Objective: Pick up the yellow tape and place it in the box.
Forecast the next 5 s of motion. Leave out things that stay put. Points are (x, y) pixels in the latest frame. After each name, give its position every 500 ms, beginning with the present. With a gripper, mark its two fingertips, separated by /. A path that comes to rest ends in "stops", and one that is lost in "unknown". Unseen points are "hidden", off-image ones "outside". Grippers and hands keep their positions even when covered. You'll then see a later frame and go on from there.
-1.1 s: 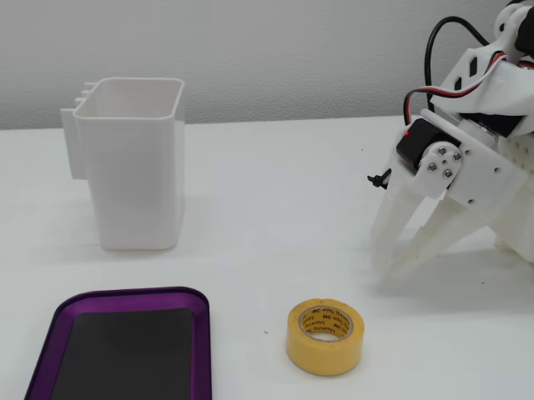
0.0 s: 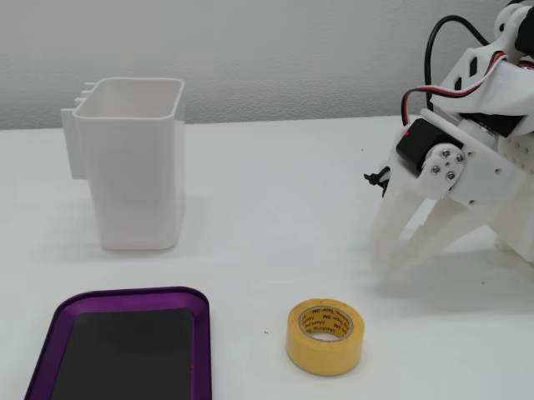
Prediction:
yellow tape roll: (325, 337) (325, 337) (325, 337) (325, 337) (325, 337) (326, 334) (328, 333) (345, 351) (335, 341) (326, 332) (212, 232)
white robot gripper: (377, 272)/(386, 277) (348, 238)/(372, 246) (363, 252)/(395, 250) (342, 298)/(377, 286) (340, 322)/(374, 308) (333, 333)/(365, 320) (335, 333)/(367, 320) (356, 336)/(386, 320) (346, 334)/(374, 320) (336, 332)/(362, 320) (225, 238)/(248, 252)

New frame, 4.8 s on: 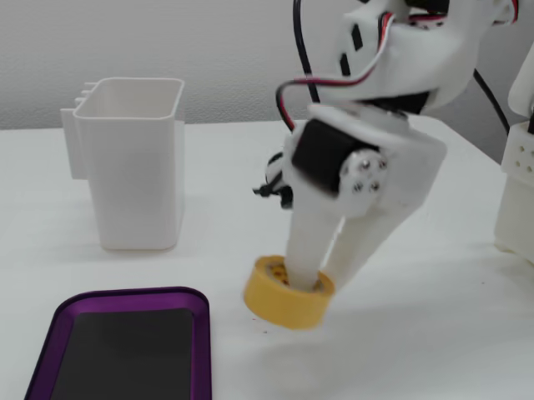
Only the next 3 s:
yellow tape roll: (289, 292) (138, 202) (147, 323) (124, 346) (115, 356) stops
white robot gripper: (300, 297)/(326, 294) (153, 208)/(173, 236) (165, 292)/(194, 311) (162, 142)/(215, 173) (205, 122)/(261, 155) (278, 190)/(324, 217) (350, 258)/(387, 279)

